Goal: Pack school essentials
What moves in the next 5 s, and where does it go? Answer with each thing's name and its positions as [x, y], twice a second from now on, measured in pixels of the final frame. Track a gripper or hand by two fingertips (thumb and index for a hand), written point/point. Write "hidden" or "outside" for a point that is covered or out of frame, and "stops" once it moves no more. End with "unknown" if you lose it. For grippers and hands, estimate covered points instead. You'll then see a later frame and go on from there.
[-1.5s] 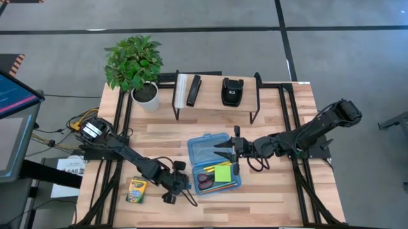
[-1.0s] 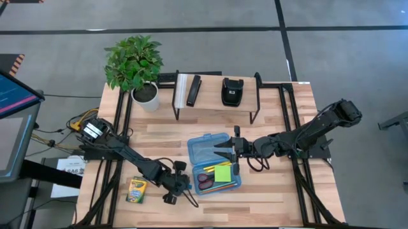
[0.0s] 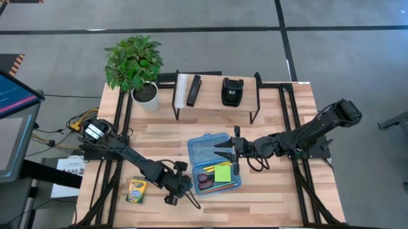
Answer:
robot's left gripper: [186, 185]/[186, 185] [187, 185]/[187, 185] [186, 184]/[185, 186] [186, 184]/[184, 189] [184, 179]/[183, 187] [186, 175]/[184, 186] [190, 180]/[188, 190] [189, 183]/[189, 187] [189, 185]/[189, 187] [186, 183]/[186, 184] [192, 177]/[192, 179]

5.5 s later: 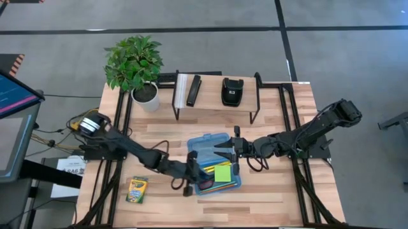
yellow crayon box: [136, 190] [136, 190] [136, 190] [136, 190] [136, 190] [151, 186] [161, 184] [164, 183] stops
robot's left gripper: [207, 177]/[207, 179] [210, 176]/[210, 183] [166, 174]/[167, 181] [129, 192]/[130, 196] [123, 191]/[123, 193] [138, 188]/[138, 191] [151, 185]/[151, 187] [157, 187]/[157, 190] stops
robot's right gripper: [214, 152]/[214, 146] [214, 152]/[214, 146] [214, 152]/[214, 145] [201, 162]/[201, 155] [195, 167]/[195, 160] [193, 178]/[192, 172] [182, 183]/[181, 177] [178, 189]/[177, 185] [177, 183]/[177, 183] stops

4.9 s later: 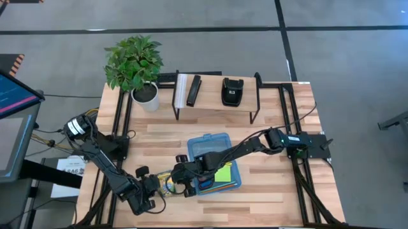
yellow crayon box: [166, 184] [167, 184] [169, 183] [171, 183] [175, 185] [181, 185] [193, 184] [199, 181] [202, 178] stops
robot's left gripper: [156, 188]/[156, 190] [158, 186]/[159, 189] [162, 185]/[162, 187] [165, 185]/[165, 188] [171, 187]/[171, 190] [178, 186]/[179, 189] [190, 184]/[190, 187] [195, 186]/[195, 189] [189, 186]/[188, 189] [182, 181]/[182, 184] [183, 181]/[182, 184]
robot's right gripper: [176, 181]/[176, 181] [178, 180]/[178, 180] [177, 180]/[177, 179] [177, 181]/[177, 180] [182, 181]/[182, 181] [188, 182]/[188, 181] [199, 179]/[199, 178] [213, 174]/[213, 173] [214, 173]/[214, 173] [211, 176]/[211, 174] [206, 175]/[206, 172]

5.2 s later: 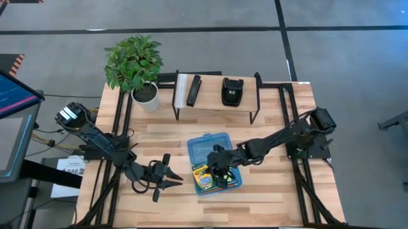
robot's left gripper: [183, 181]/[182, 184] [184, 176]/[183, 181] [184, 172]/[184, 177] [184, 174]/[184, 179] [184, 174]/[184, 179] [183, 170]/[184, 177] [186, 167]/[185, 178] [185, 170]/[184, 180] [186, 166]/[185, 176] [192, 168]/[190, 178] [193, 166]/[192, 176]
robot's right gripper: [206, 174]/[206, 172] [205, 173]/[205, 171] [205, 173]/[205, 171] [205, 173]/[205, 170] [205, 173]/[205, 170] [206, 174]/[206, 171] [206, 174]/[205, 171] [205, 175]/[205, 171] [204, 180]/[204, 168] [211, 173]/[212, 162] [212, 174]/[213, 163]

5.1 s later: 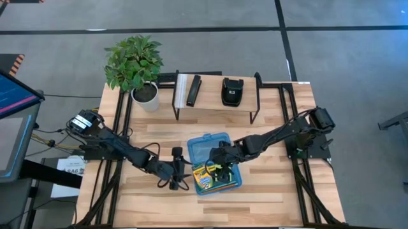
yellow crayon box: [203, 177] [203, 177] [204, 178] [205, 178] [206, 180] [208, 181] stops
passer-by's hand: outside outside outside outside outside outside [43, 62]/[43, 68] [107, 45]/[106, 50] [180, 28]/[178, 33] [250, 24]/[247, 29] [325, 18]/[321, 24]
robot's left gripper: [192, 165]/[191, 175] [192, 160]/[190, 169] [196, 161]/[194, 167] [195, 164]/[194, 169] [195, 166]/[194, 167] [195, 168]/[195, 168] [200, 171]/[200, 171] [202, 165]/[202, 165] [194, 170]/[194, 170] [185, 168]/[185, 168] [185, 166]/[185, 167]
robot's right gripper: [212, 174]/[213, 163] [212, 173]/[213, 162] [212, 173]/[214, 162] [213, 173]/[214, 162] [213, 173]/[214, 162] [213, 173]/[214, 162] [213, 173]/[214, 162] [213, 173]/[214, 162] [213, 172]/[214, 161] [221, 155]/[223, 145] [235, 146]/[236, 145]

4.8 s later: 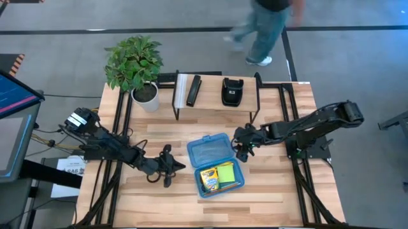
yellow crayon box: [210, 180] [210, 180] [210, 180] [210, 180] [210, 180] [210, 179] [204, 180] [199, 179] [198, 177] [197, 177] [195, 174]
blue plastic pencil case: [215, 165] [215, 165] [215, 165] [215, 165] [215, 165] [216, 164] [212, 165] [209, 164] [208, 162] stops
passer-by's hand: [300, 22]/[295, 27] [363, 13]/[359, 19] outside outside outside outside outside outside outside outside outside
robot's left gripper: [186, 167]/[186, 167] [184, 165]/[185, 167] [185, 166]/[185, 168] [186, 164]/[186, 166] [187, 165]/[187, 167] [191, 155]/[192, 157] [192, 150]/[192, 152] [192, 146]/[192, 148] [190, 146]/[190, 147] [190, 143]/[190, 144] [188, 141]/[189, 142]
robot's right gripper: [231, 149]/[234, 142] [239, 144]/[240, 144] [242, 144]/[242, 144] [242, 145]/[242, 145] [243, 150]/[243, 150] [238, 151]/[238, 151] [232, 156]/[232, 156] [230, 156]/[230, 156] [229, 154]/[229, 154] [228, 154]/[229, 154] [227, 152]/[227, 152]

